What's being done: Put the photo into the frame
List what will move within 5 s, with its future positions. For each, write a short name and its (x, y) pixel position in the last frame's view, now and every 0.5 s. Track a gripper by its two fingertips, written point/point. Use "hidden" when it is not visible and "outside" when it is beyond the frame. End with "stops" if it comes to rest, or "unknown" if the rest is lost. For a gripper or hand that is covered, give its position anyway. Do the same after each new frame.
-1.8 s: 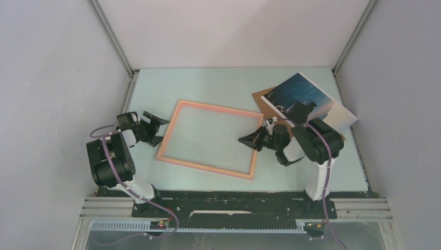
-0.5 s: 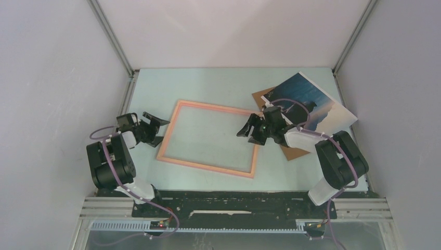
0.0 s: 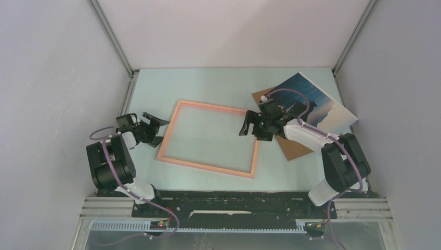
robot's left gripper: (164, 138)/(169, 123) (164, 138)/(169, 122) (152, 122)/(162, 109) (179, 118)/(192, 112) (184, 118)/(195, 113) (187, 118)/(197, 113) stops
robot's right gripper: (241, 134)/(256, 138) (243, 138)/(259, 139) (282, 125)/(293, 136) (333, 122)/(338, 138) (346, 124)/(351, 139) (343, 118)/(346, 133) (334, 111)/(335, 123) (322, 112)/(327, 125) (303, 128)/(314, 139) (280, 142)/(292, 152) (292, 114)/(306, 124)

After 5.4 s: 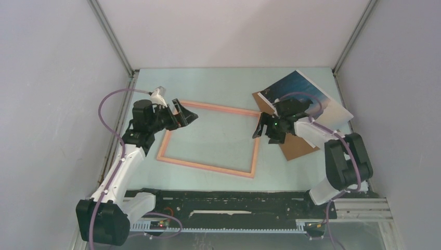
pink wooden picture frame: (211, 138) (202, 137) (194, 136) stops
landscape photo print: (305, 108) (305, 108) (305, 108) (305, 108) (305, 108) (305, 108) (305, 108) (305, 108) (303, 108) (299, 109) (294, 110)
brown backing board: (298, 118) (298, 118) (298, 118) (298, 118) (298, 118) (298, 118) (298, 118) (298, 118) (296, 118) (290, 117) (282, 117)
robot's left gripper: (183, 120)/(197, 116) (187, 114)/(201, 110) (209, 108)/(224, 106) (213, 105)/(228, 108) (211, 107)/(226, 110) (210, 106)/(225, 110) (211, 106)/(226, 110) (213, 109)/(227, 113) stops
robot's right gripper: (255, 136)/(269, 142) (230, 140)/(242, 144) (273, 131)/(287, 137) (289, 141)/(303, 149) (272, 150)/(288, 153) (260, 144)/(275, 148) (318, 118)/(330, 130) (334, 124)/(348, 135) (332, 123)/(346, 134) (307, 129)/(319, 141) (319, 123)/(327, 138)

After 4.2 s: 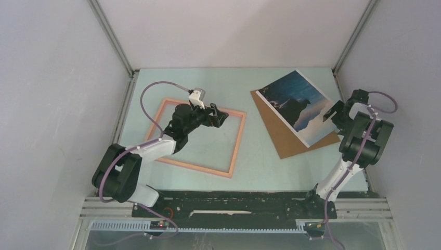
landscape photo print: (301, 108) (296, 109) (292, 111) (291, 111) (291, 111) (291, 110) (289, 105) (288, 102) stops
brown backing board: (294, 117) (286, 117) (278, 117) stops
robot's left gripper: (213, 110)/(227, 114) (213, 110)/(227, 114) (215, 111)/(229, 116) (215, 111)/(229, 116) (215, 111)/(229, 116) (215, 111)/(229, 116) (215, 111)/(229, 116) (215, 111)/(229, 116) (220, 112)/(235, 118) (253, 104)/(268, 108) (278, 119)/(290, 115)
robot's right gripper: (325, 122)/(337, 133) (302, 135)/(314, 146) (327, 122)/(331, 137) (323, 129)/(323, 144) (316, 125)/(316, 139) (315, 123)/(315, 137) (318, 117)/(317, 127) (314, 118)/(314, 118) (322, 123)/(322, 123) (319, 113)/(321, 123) (328, 93)/(333, 104)

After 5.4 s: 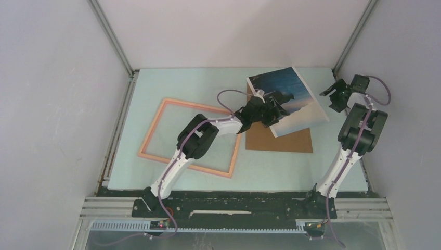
landscape photo print: (287, 102) (288, 100) (290, 99) (290, 100) (289, 100) (289, 100) (287, 92) (266, 72) (197, 106) (209, 128) (202, 139)
robot's left gripper: (278, 122)/(289, 114) (278, 122)/(288, 114) (277, 123)/(287, 115) (277, 123)/(287, 115) (276, 123)/(287, 115) (273, 124)/(285, 117) (253, 107)/(266, 104) (180, 112)/(194, 110) (129, 132)/(141, 126) (143, 129)/(158, 122) (144, 128)/(160, 121)
robot's right gripper: (323, 95)/(331, 106) (318, 100)/(325, 111) (308, 103)/(312, 115) (306, 96)/(309, 108) (313, 102)/(315, 107) (315, 110)/(315, 110) (307, 89)/(307, 89) (259, 80)/(259, 80) (218, 123)/(218, 123) (224, 151)/(224, 151) (224, 160)/(224, 160)

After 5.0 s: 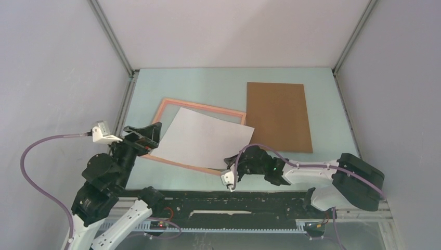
landscape photo print: (202, 140) (199, 137) (197, 133) (194, 131) (194, 133) stops
robot's left gripper: (144, 128)/(160, 121) (147, 127)/(162, 121) (149, 127)/(165, 120) (149, 127)/(165, 120) (149, 126)/(165, 119) (151, 126)/(167, 120) (168, 122)/(186, 117) (213, 126)/(229, 126) (247, 138)/(264, 137) (242, 141)/(259, 138) (244, 144)/(262, 139)
robot's right gripper: (224, 160)/(224, 160) (228, 156)/(228, 153) (221, 151)/(221, 151) (217, 147)/(217, 147) (219, 158)/(217, 142) (226, 170)/(224, 150) (237, 151)/(250, 138) (274, 130)/(286, 137) (285, 121)/(296, 132) (289, 122)/(301, 134) (289, 121)/(299, 134)

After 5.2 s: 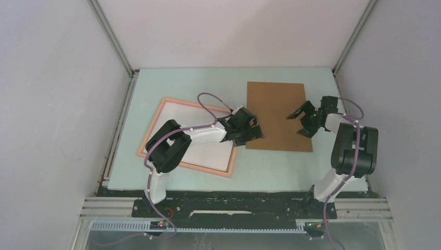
brown backing board: (278, 117) (279, 116) (279, 116) (279, 116) (279, 116) (279, 116) (277, 114) (273, 107) (267, 98) (264, 94) (266, 93)
robot's left gripper: (247, 143)/(263, 137) (254, 135)/(267, 127) (247, 128)/(260, 122) (249, 137)/(264, 139) (251, 138)/(266, 141) (253, 136)/(267, 135) (254, 133)/(267, 132) (250, 129)/(264, 127) (248, 125)/(261, 122) (242, 123)/(255, 120) (239, 128)/(252, 125)
robot's right gripper: (288, 119)/(297, 132) (281, 117)/(291, 129) (276, 122)/(287, 132) (291, 120)/(301, 132) (309, 125)/(318, 140) (305, 128)/(312, 142) (301, 127)/(309, 140) (294, 120)/(302, 131) (283, 102)/(290, 111) (264, 105)/(270, 114) (264, 108)/(271, 114)

